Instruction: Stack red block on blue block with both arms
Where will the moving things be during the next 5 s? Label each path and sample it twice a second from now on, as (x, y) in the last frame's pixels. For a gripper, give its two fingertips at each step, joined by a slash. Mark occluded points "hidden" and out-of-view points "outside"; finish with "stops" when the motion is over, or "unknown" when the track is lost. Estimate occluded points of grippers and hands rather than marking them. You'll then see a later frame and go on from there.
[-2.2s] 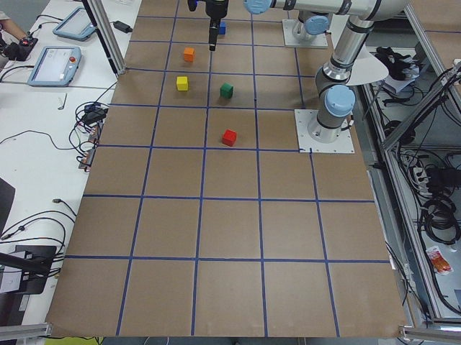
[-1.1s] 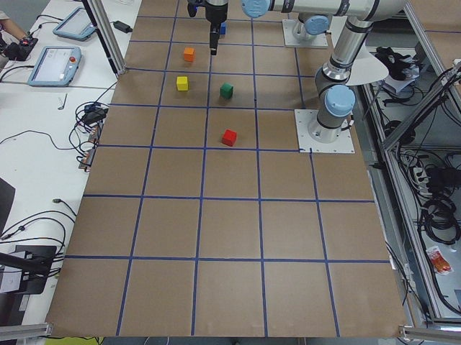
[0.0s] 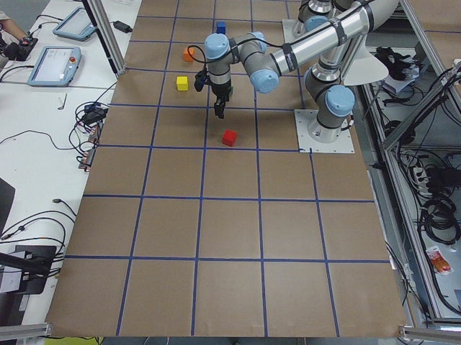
red block: (229, 137) (229, 137) (229, 137) (229, 138) (227, 126) (225, 101) (223, 75) (224, 64) stops
left gripper: (220, 119)/(221, 110) (222, 132)/(225, 123) (225, 140)/(230, 132) (224, 141)/(229, 134) (222, 129)/(226, 123) (221, 105)/(224, 99) (220, 80)/(221, 74) (221, 68)/(222, 63) (225, 69)/(225, 63) (222, 67)/(223, 62) (215, 64)/(216, 59)

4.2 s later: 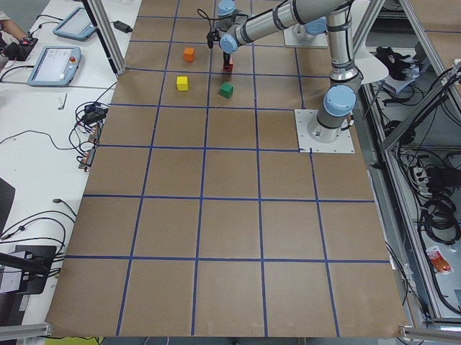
red block: (228, 65) (227, 65) (226, 65) (226, 65) (226, 65) (226, 65) (226, 65) (226, 65) (226, 64) (223, 58) (222, 46)
left gripper: (226, 69)/(227, 63) (219, 66)/(220, 60) (212, 63)/(213, 58) (211, 60)/(212, 55) (212, 57)/(213, 52) (213, 54)/(214, 49) stops
right gripper: outside outside outside outside outside (226, 60)/(228, 54) (226, 62)/(227, 56) (226, 64)/(227, 59) (226, 66)/(227, 60) (223, 61)/(223, 55) (221, 49)/(222, 43)

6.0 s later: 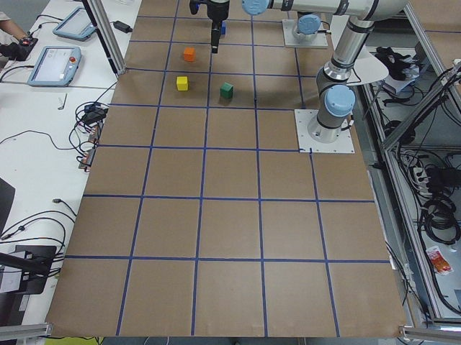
right gripper: (219, 23)/(220, 18) (219, 23)/(220, 18) (220, 24)/(220, 19) (220, 24)/(221, 19) (220, 24)/(221, 19) (220, 24)/(221, 19) (220, 24)/(221, 18) (220, 24)/(221, 18) (220, 24)/(220, 17) (218, 14)/(219, 9) outside

